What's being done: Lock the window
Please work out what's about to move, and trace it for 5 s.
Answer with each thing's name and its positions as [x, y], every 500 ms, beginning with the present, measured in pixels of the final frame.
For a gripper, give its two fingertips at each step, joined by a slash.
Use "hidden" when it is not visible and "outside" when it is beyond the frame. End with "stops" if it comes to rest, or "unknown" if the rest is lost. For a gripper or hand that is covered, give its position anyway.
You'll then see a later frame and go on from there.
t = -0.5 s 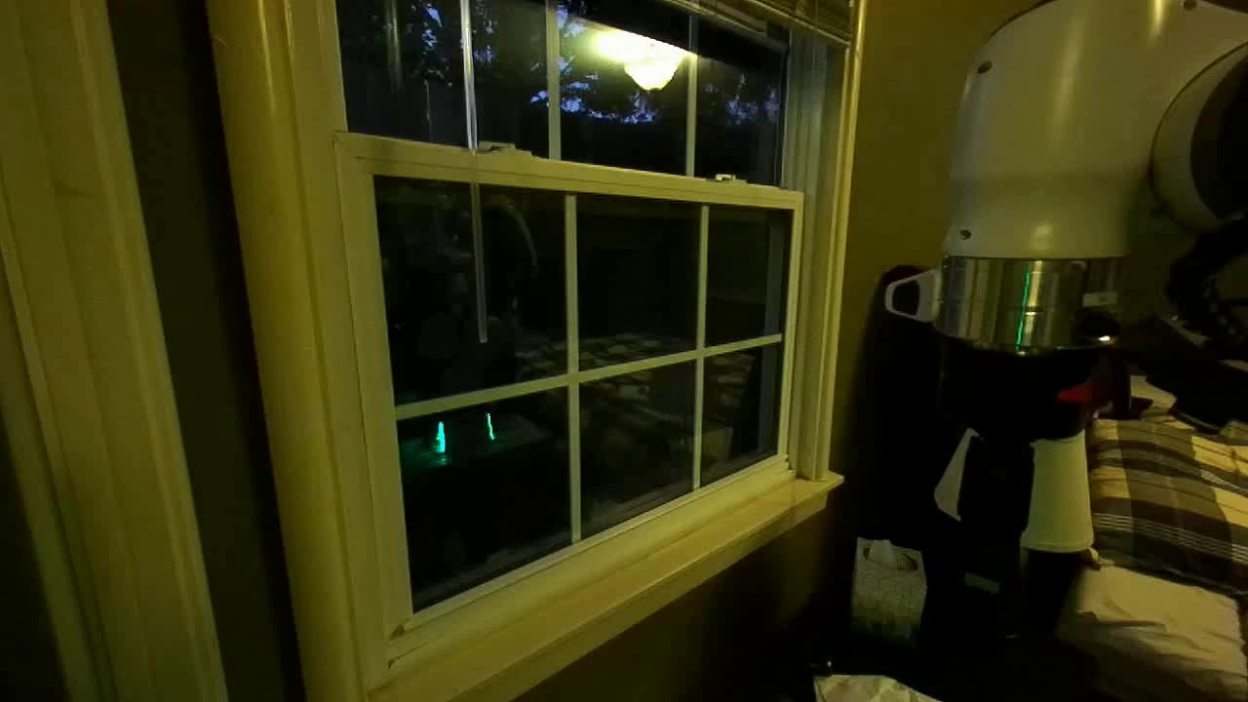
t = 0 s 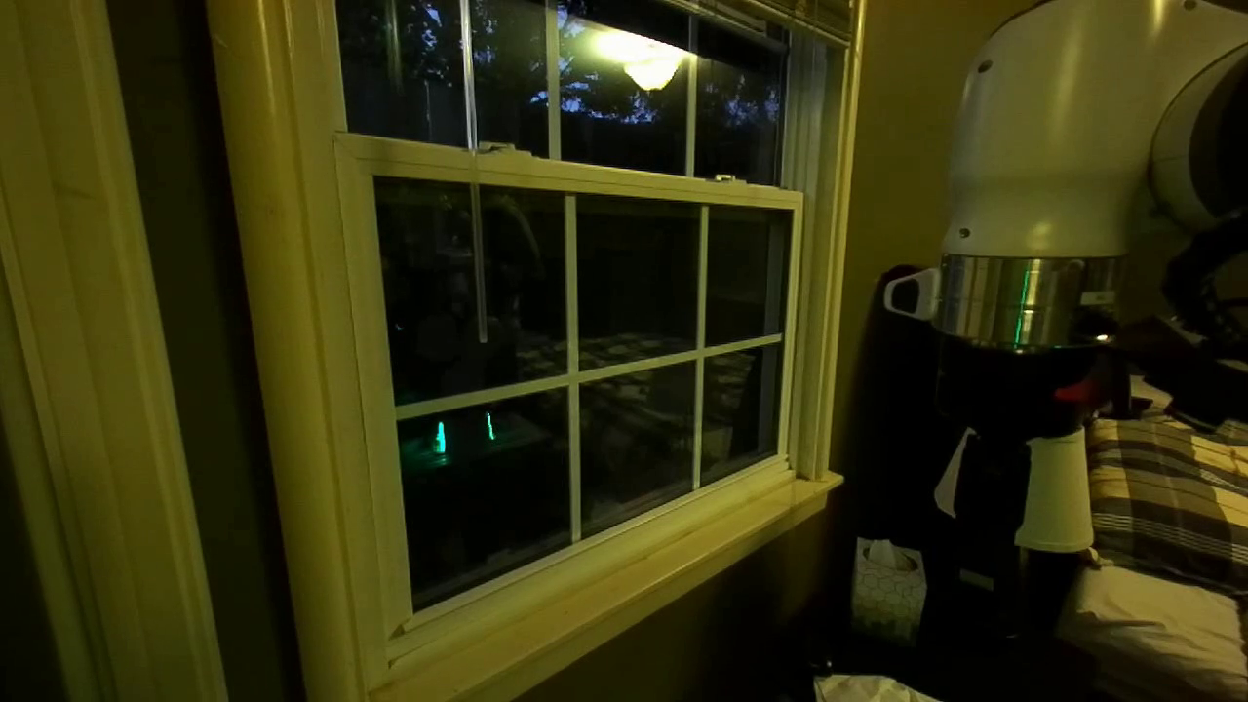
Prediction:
black robot gripper: [942, 616]/[1037, 640] [869, 469]/[955, 488] [796, 321]/[872, 336] [745, 216]/[814, 229] [739, 199]/[805, 213] [719, 179]/[778, 194] [699, 184]/[752, 193] [695, 188]/[746, 194] [695, 190]/[743, 194] [698, 184]/[741, 189] [705, 178]/[726, 182]

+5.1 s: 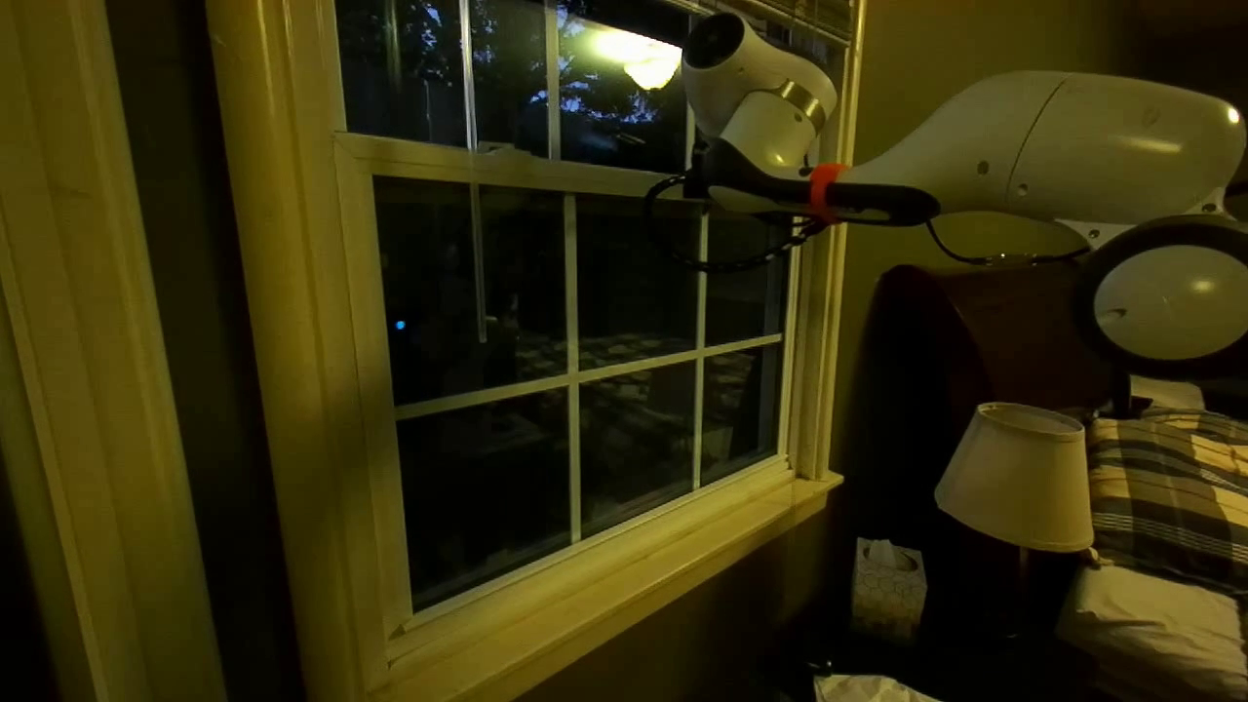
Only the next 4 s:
black robot gripper: [706, 177]/[723, 181] [713, 178]/[728, 181] [720, 179]/[733, 181] [726, 180]/[738, 181] [729, 180]/[741, 182] [733, 181]/[744, 183] [733, 176]/[745, 178] [720, 162]/[734, 164] [704, 158]/[718, 160]

